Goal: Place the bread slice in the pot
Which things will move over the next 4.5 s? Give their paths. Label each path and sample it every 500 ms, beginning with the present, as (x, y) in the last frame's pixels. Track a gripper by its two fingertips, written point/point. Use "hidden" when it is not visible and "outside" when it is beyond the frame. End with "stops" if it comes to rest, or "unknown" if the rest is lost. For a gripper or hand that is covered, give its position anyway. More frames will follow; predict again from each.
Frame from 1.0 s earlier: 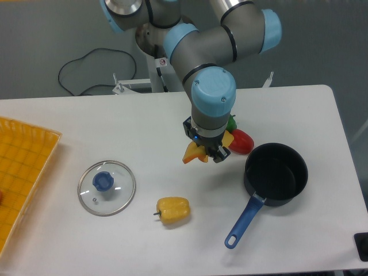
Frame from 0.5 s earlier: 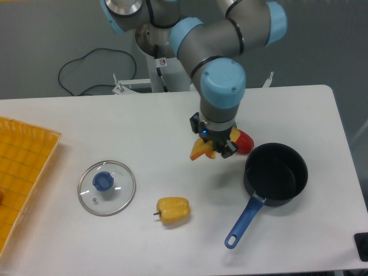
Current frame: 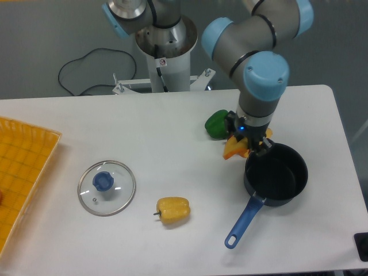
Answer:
yellow bread slice: (248, 144) (273, 154) (279, 166) (279, 168) (278, 170) (276, 176) (271, 178) stops
gripper: (242, 148)/(242, 148) (271, 154)/(271, 154) (280, 168)/(279, 168) (279, 171)/(277, 170) (280, 174)/(273, 169) (293, 179)/(266, 160) (293, 180)/(265, 161) (293, 180)/(265, 160) (264, 170)/(236, 149) (194, 144)/(170, 123)

